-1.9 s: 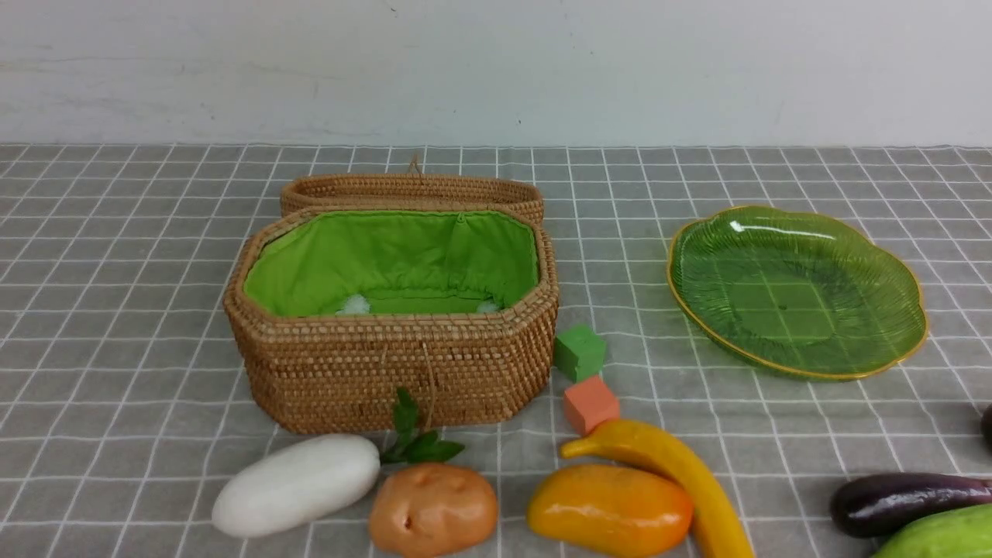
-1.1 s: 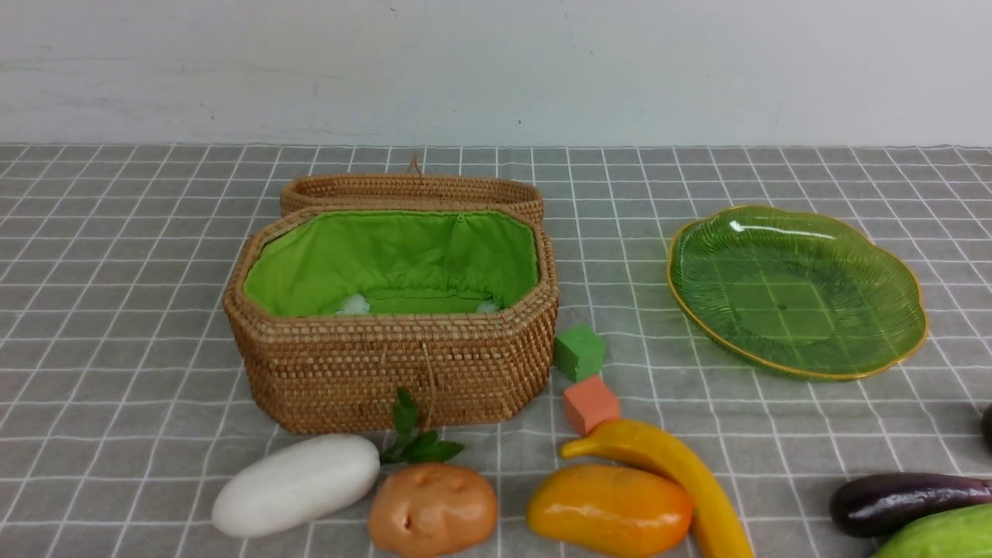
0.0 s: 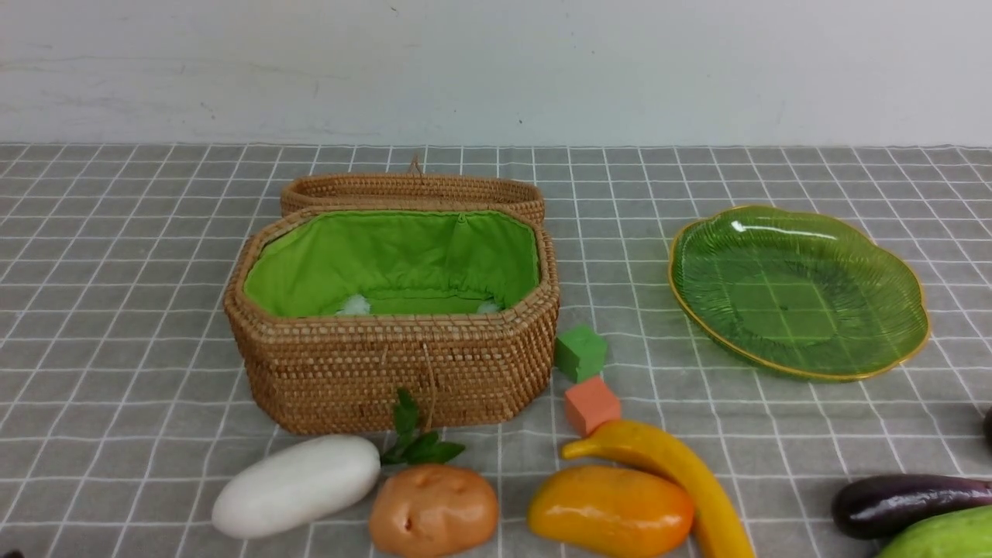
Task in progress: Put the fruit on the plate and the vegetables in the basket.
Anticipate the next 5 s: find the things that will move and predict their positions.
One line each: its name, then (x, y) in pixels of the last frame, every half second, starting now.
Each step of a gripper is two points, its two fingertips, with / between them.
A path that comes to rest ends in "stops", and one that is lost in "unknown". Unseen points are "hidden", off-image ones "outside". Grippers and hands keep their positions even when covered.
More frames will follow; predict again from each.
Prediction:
white radish with green leaves: (304, 482) (304, 482) (304, 482) (304, 482) (306, 487) (278, 404) (231, 260) (334, 223) (387, 228) (382, 251) (378, 285)
robot's left gripper: outside outside outside (183, 438)/(231, 446) (267, 441)/(329, 497) (246, 509)/outside (150, 325)/(212, 385) (342, 155)/(382, 215) (361, 211)/(400, 263) (312, 197)/(362, 259) (353, 343)/(397, 413)

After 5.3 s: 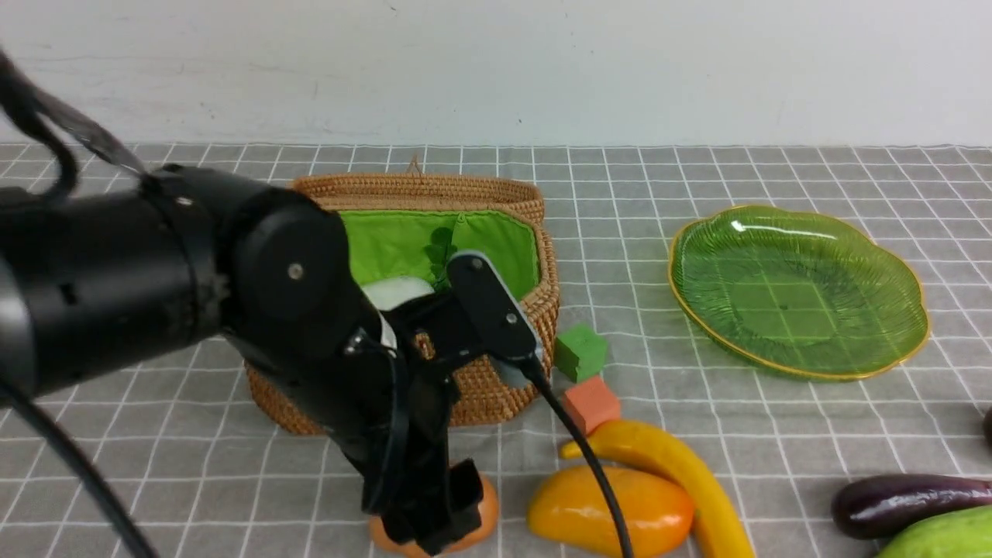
brown potato: (434, 508) (434, 513) (443, 387) (412, 284) (409, 284) (434, 320) (442, 324) stops
robot's left gripper: (431, 448)/(464, 525) (439, 495)/outside (433, 415)/(455, 486) (347, 167)/(399, 213) (385, 244)/(436, 280) (374, 221)/(428, 261) (175, 283)/(193, 301) outside outside outside outside

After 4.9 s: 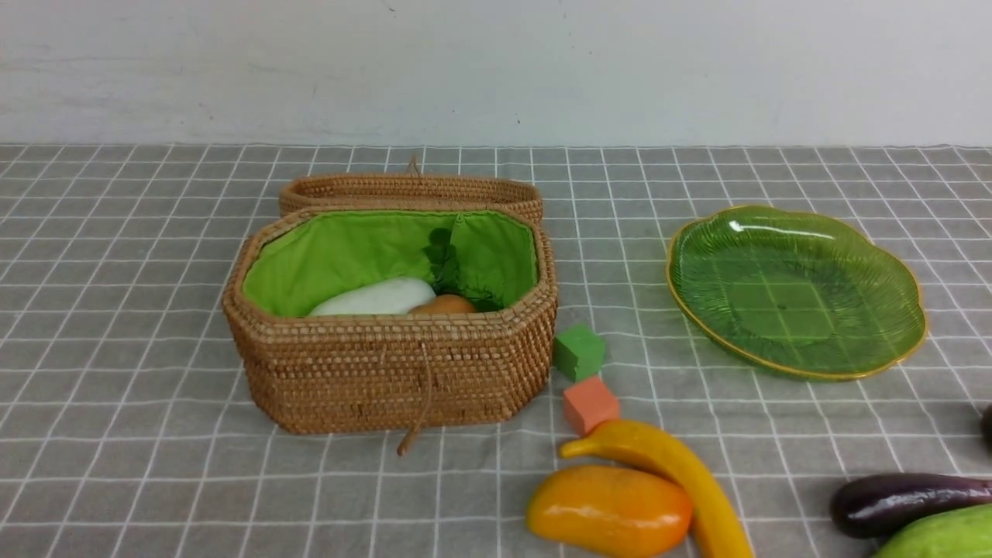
orange mango: (611, 510) (611, 510) (611, 510) (611, 510) (611, 510) (611, 510) (611, 510) (611, 510) (607, 498) (586, 440) (694, 326)
robot's right gripper: outside outside outside outside outside outside (858, 363)/(885, 349) (649, 471)/(681, 398) (598, 546)/(614, 462) (579, 539)/(597, 465) (714, 253)/(767, 221)

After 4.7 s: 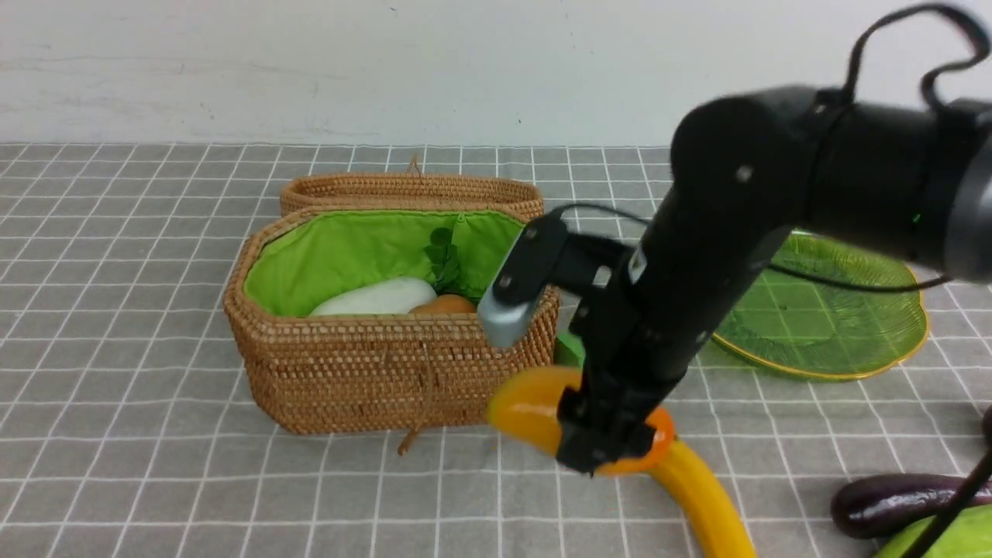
orange mango: (580, 420) (751, 279) (805, 266) (807, 278) (809, 280) (801, 280) (803, 280) (795, 281) (786, 279) (777, 278) (771, 274)
dark purple mangosteen: (990, 428) (990, 428) (990, 428) (990, 428) (990, 427) (990, 425) (860, 226) (860, 240) (856, 261) (826, 254) (821, 253)
robot's right gripper: (572, 457)/(595, 386) (757, 234)/(815, 217) (773, 271)/(841, 271) (951, 231)/outside outside outside (890, 149)/(949, 169) (825, 232)/(881, 250) (863, 182)/(932, 200) (687, 324)/(748, 313) (651, 488)/(694, 465)

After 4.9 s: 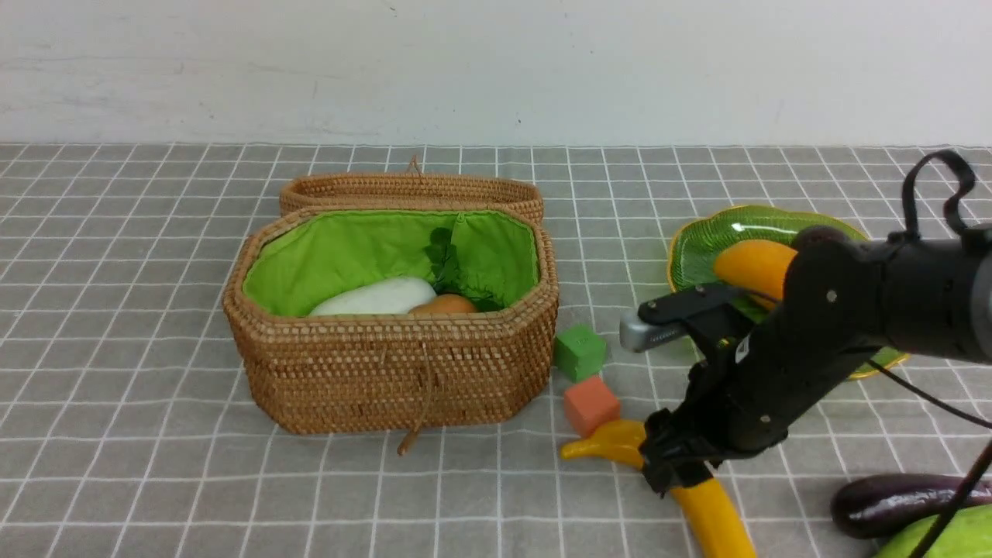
yellow banana: (682, 480) (734, 383) (873, 282) (812, 322) stops
purple eggplant: (918, 502) (918, 502) (918, 502) (918, 502) (918, 502) (919, 505) (921, 509) (924, 515) (784, 352) (551, 216) (449, 220)
robot's right gripper: (648, 482)/(696, 456) (682, 351)/(718, 349) (899, 278)/(925, 311) (853, 280)/(903, 327) (850, 305)/(914, 312) (887, 456)/(923, 398) (869, 525)/(877, 460) (870, 547)/(871, 492) (763, 382)/(775, 335) (425, 150)/(451, 104) (399, 203)/(427, 169)

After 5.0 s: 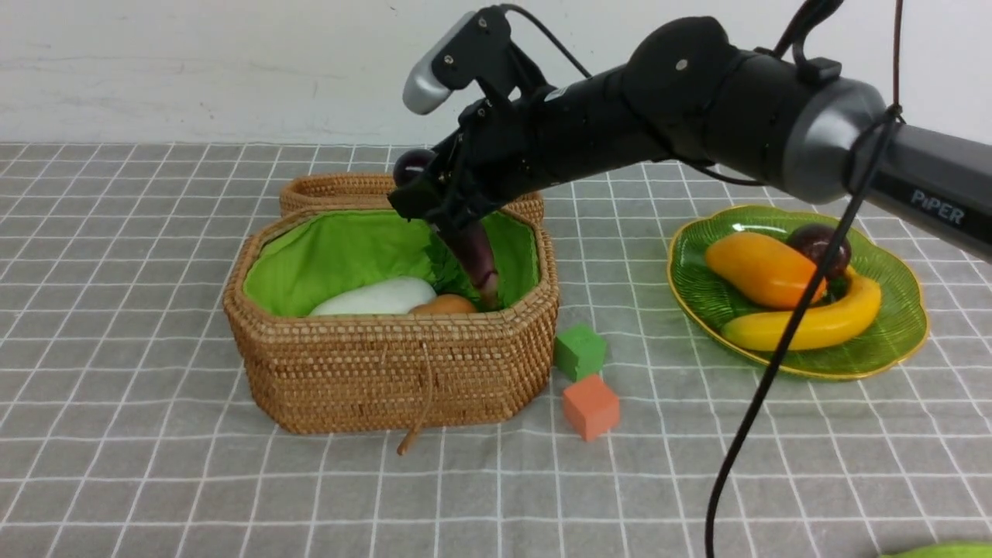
purple eggplant: (449, 220) (443, 295) stops
light green gourd: (945, 555) (945, 555) (945, 555) (943, 554) (940, 554) (875, 439) (496, 169) (385, 257) (371, 299) stops
robot's right gripper: (399, 203)/(427, 169) (473, 199)/(514, 138) (840, 313)/(876, 251) outside outside/(986, 528) (902, 524)/(916, 472) (391, 145)/(421, 99) (317, 171)/(364, 129) (497, 169)/(508, 151) (852, 84)/(852, 84) (874, 75)/(875, 74)

